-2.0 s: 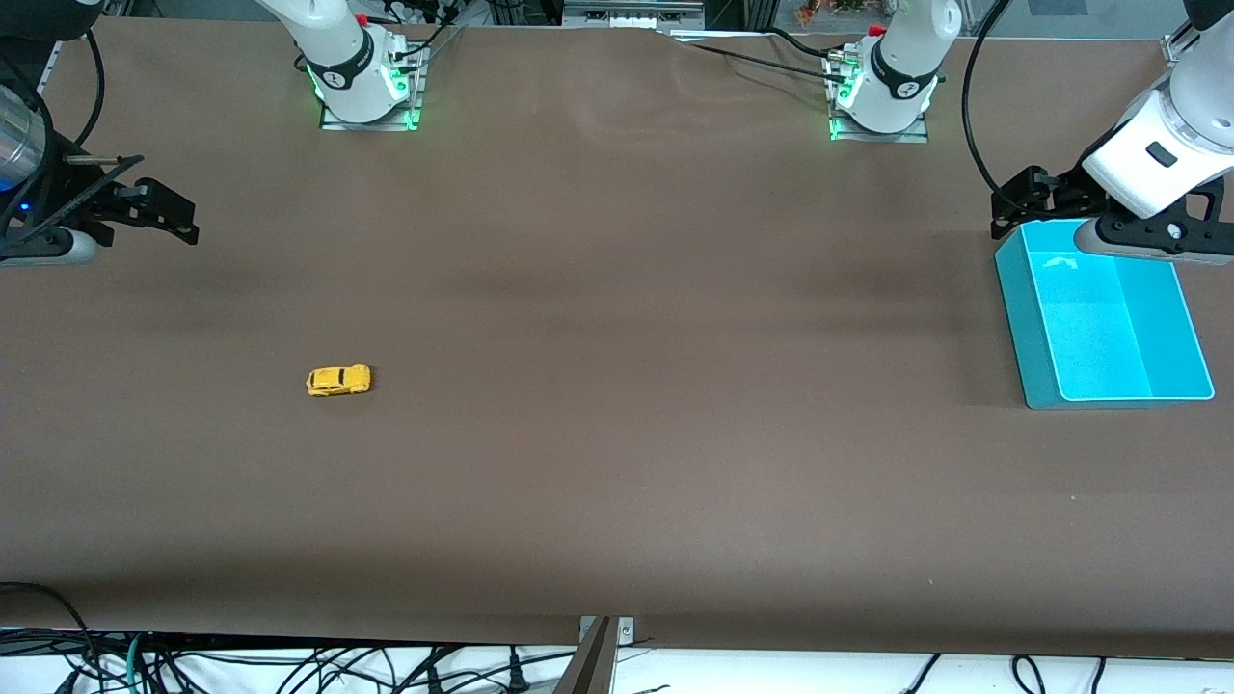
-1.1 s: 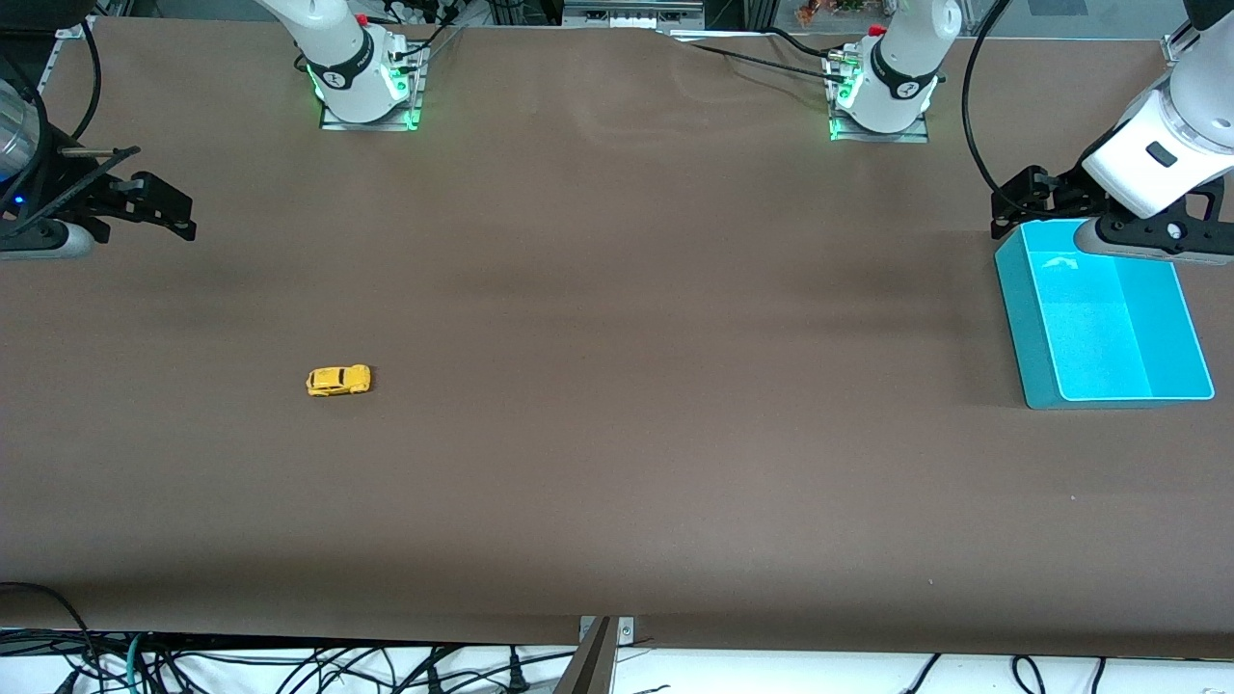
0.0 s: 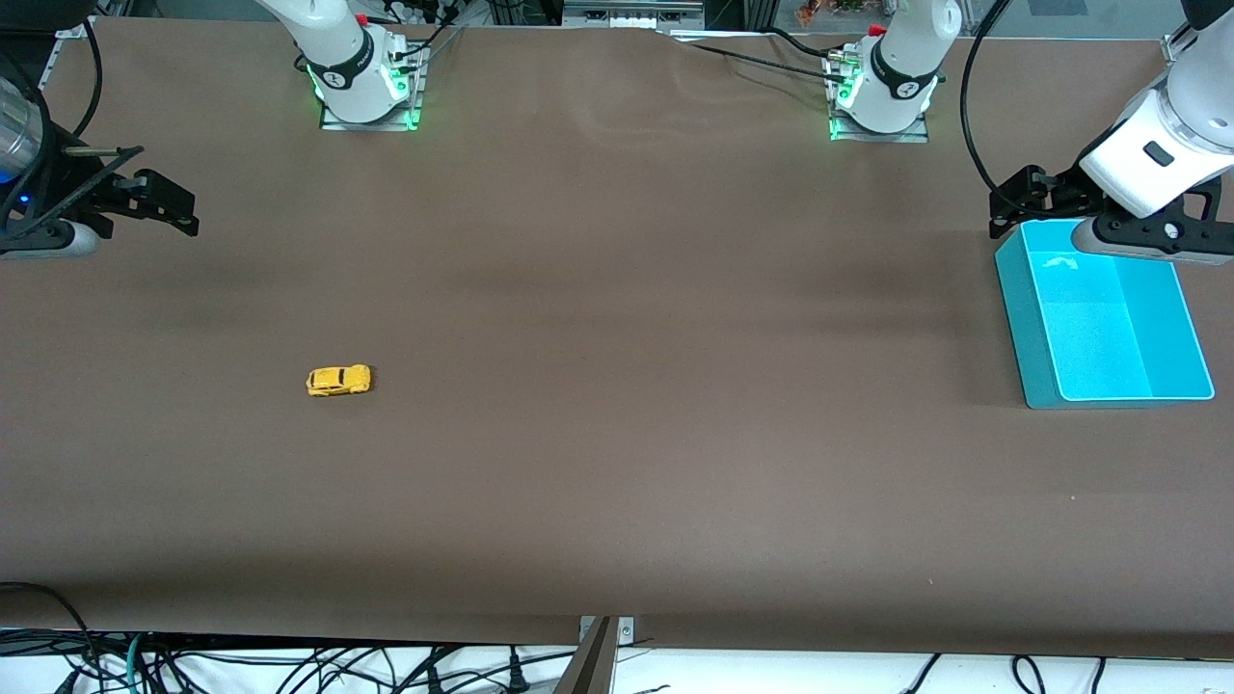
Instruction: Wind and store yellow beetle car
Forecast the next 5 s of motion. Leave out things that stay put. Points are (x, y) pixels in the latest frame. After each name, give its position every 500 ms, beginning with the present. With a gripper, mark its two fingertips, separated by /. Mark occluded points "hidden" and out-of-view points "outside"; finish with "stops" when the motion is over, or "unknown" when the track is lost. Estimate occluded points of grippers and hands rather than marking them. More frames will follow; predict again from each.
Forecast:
robot's right gripper: (113, 231)/(191, 228) (114, 231)/(191, 228) (114, 230)/(192, 228) (114, 230)/(192, 227) (115, 230)/(193, 227) (115, 230)/(193, 227) (116, 230)/(193, 227) (116, 231)/(194, 227) (159, 250)/(231, 237) (232, 301)/(286, 268) (274, 345)/(305, 297)

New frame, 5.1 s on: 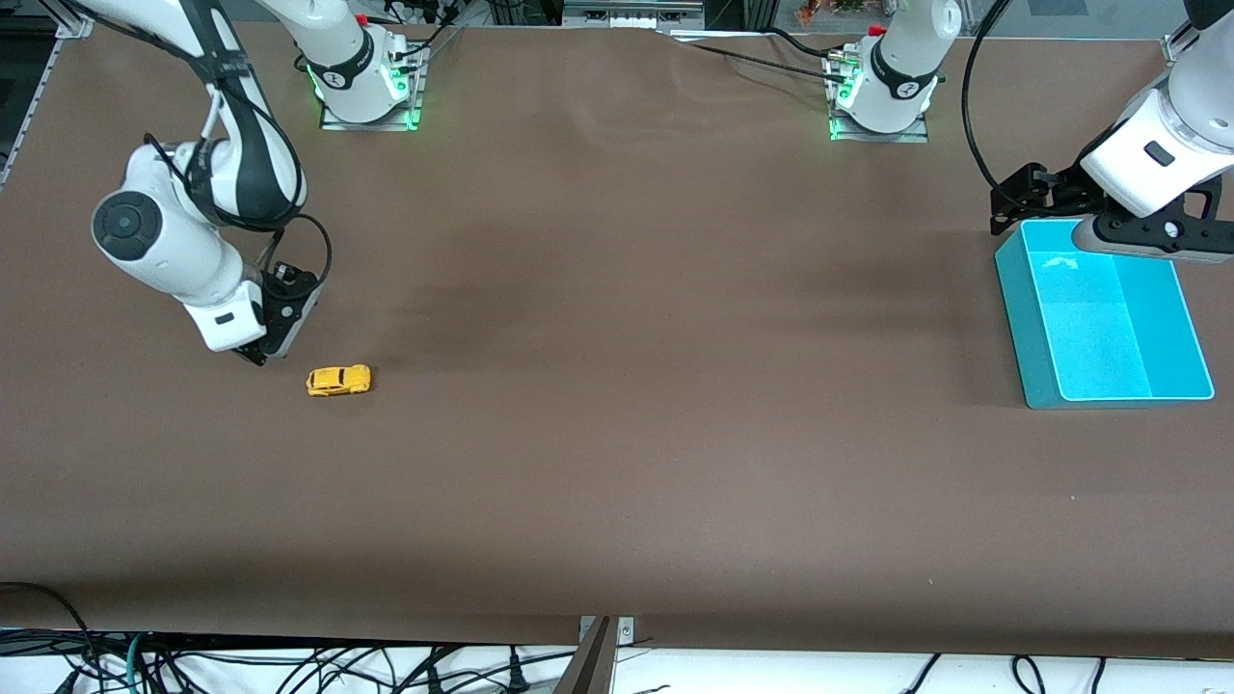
yellow beetle toy car: (339, 380) (339, 380) (339, 380) (339, 380) (341, 380) (346, 369) (352, 356) (338, 351) (306, 351) (282, 351) (288, 351)
robot's right gripper: (281, 353)/(308, 306) (312, 383)/(330, 334) (322, 400)/(334, 351) (330, 397)/(339, 358) (333, 391)/(338, 368) (349, 370)/(353, 347) (350, 363)/(354, 340) (340, 364)/(343, 341) (301, 364)/(305, 342) (273, 362)/(278, 340) (273, 370)/(280, 336)

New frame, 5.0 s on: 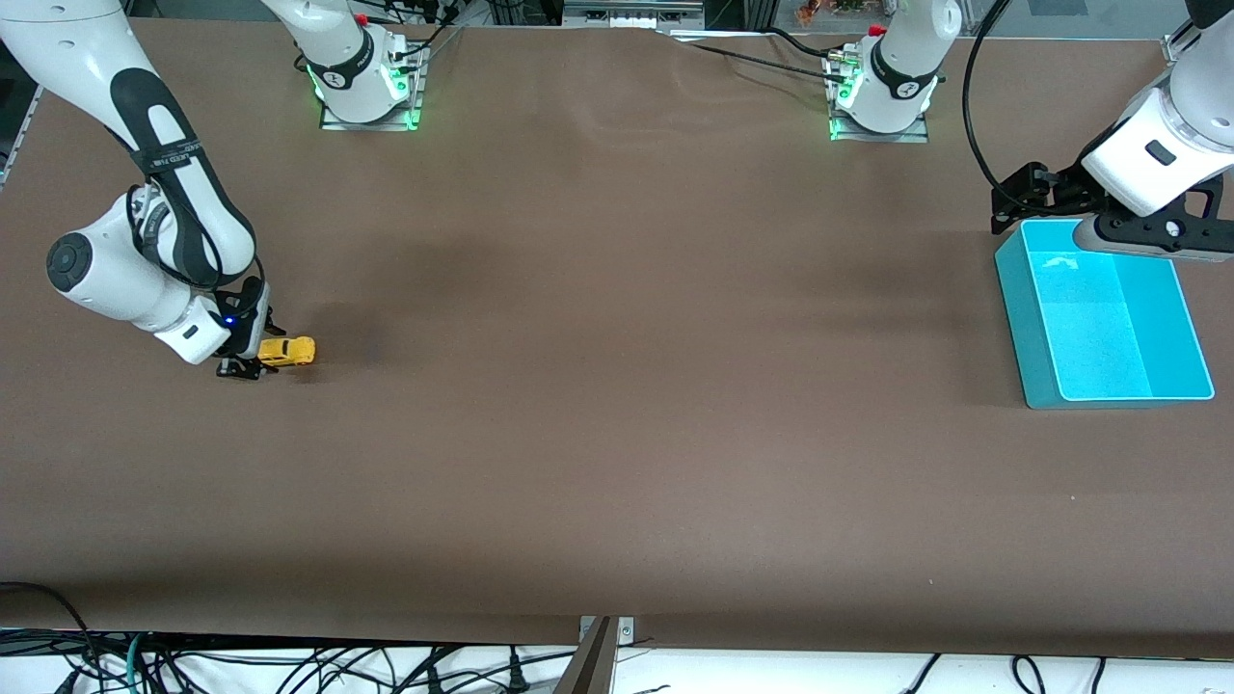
yellow beetle toy car: (285, 351) (379, 345) (554, 333) (699, 323) (771, 318) (788, 318) (792, 319) (792, 320) (792, 322) (795, 328) (858, 323)
robot's left gripper: (997, 226)/(1073, 235) (997, 225)/(1073, 235) (997, 225)/(1073, 235) (971, 219)/(1044, 235) (925, 228)/(982, 270) (855, 279)/(887, 328) (785, 288)/(801, 334) (784, 296)/(794, 342) (786, 301)/(792, 339) (786, 311)/(790, 332) (857, 306)/(863, 330)
robot's right gripper: (273, 369)/(279, 336) (261, 392)/(268, 342) (188, 360)/(211, 304) (154, 305)/(206, 256) (164, 241)/(229, 221) (140, 182)/(211, 174) (122, 176)/(198, 169) (128, 213)/(204, 205) stops

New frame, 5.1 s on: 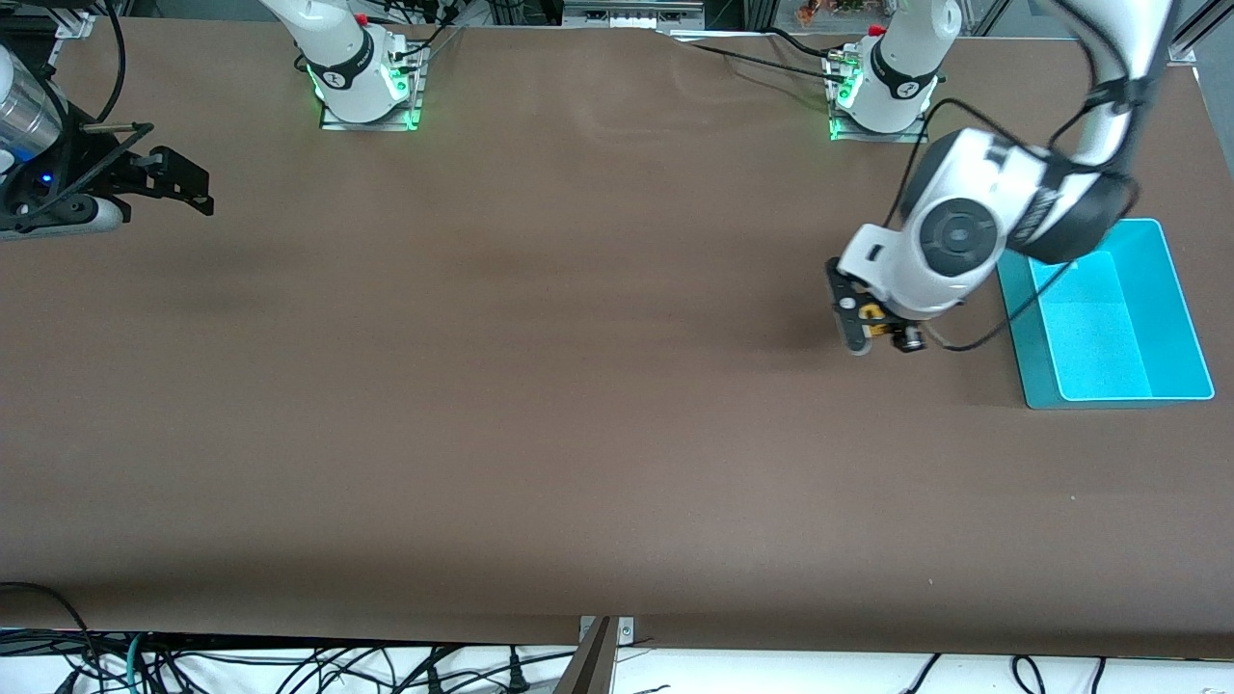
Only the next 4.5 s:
yellow beetle toy car: (879, 320) (1022, 334) (1092, 335) (1093, 333) (1088, 333) stops
robot's left gripper: (886, 301)/(894, 326) (1045, 315)/(1050, 342) (1100, 327)/(1102, 352) (1075, 323)/(1073, 345) (1080, 313)/(1075, 356) (1140, 309)/(1136, 365) (1112, 313)/(1115, 377) (966, 305)/(991, 369) (971, 314)/(1025, 367) (1003, 278)/(1076, 295)

